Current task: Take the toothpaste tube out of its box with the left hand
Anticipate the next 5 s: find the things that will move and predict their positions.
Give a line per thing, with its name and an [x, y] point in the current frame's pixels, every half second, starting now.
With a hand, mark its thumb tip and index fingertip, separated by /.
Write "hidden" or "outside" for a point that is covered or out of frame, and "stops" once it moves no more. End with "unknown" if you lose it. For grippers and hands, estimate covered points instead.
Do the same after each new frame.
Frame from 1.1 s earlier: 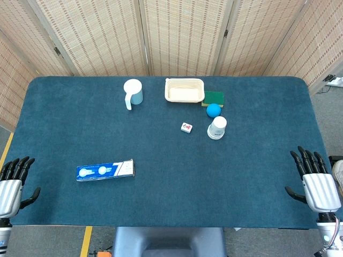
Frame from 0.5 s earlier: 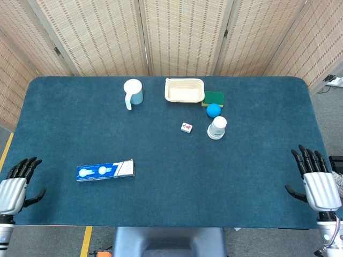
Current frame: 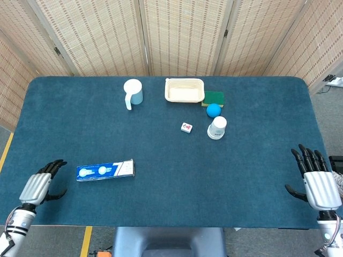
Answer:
blue and white toothpaste box: [105, 170] [105, 170] [105, 170] [105, 170] [106, 169] [100, 169] [88, 169] [74, 158] [61, 149] [51, 139] [46, 128]
toothpaste tube with white cap: hidden hidden hidden hidden hidden hidden hidden hidden hidden [69, 146] [76, 142]
left robot hand: [66, 190]/[66, 162] [75, 188]/[77, 160] [82, 187]/[83, 159] [84, 183]/[85, 160] [85, 182]/[85, 164] [78, 180]/[78, 163] [65, 175]/[68, 157] [51, 161]/[56, 143] [39, 151]/[48, 133] [27, 142]/[38, 121] [25, 135]/[35, 113]
right robot hand: [286, 186]/[292, 149] [286, 187]/[293, 151] [287, 186]/[293, 151] [287, 187]/[294, 151] [288, 187]/[295, 151] [287, 187]/[294, 151] [286, 188]/[292, 152] [284, 188]/[288, 152] [282, 187]/[285, 152] stops

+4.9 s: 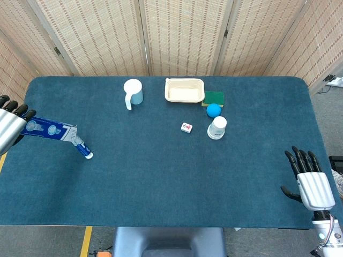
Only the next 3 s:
blue and white toothpaste box: [47, 128] [41, 128] [58, 141] [71, 146] [63, 145] [58, 149] [58, 149]
toothpaste tube with white cap: [77, 142] [71, 142] [55, 160] [47, 173] [47, 171] stops
left robot hand: [25, 135]/[35, 112] [26, 136]/[36, 113] [47, 147]/[56, 125] [61, 150]/[72, 126] [47, 147]/[59, 110] [50, 155]/[63, 118] [54, 179]/[54, 141]

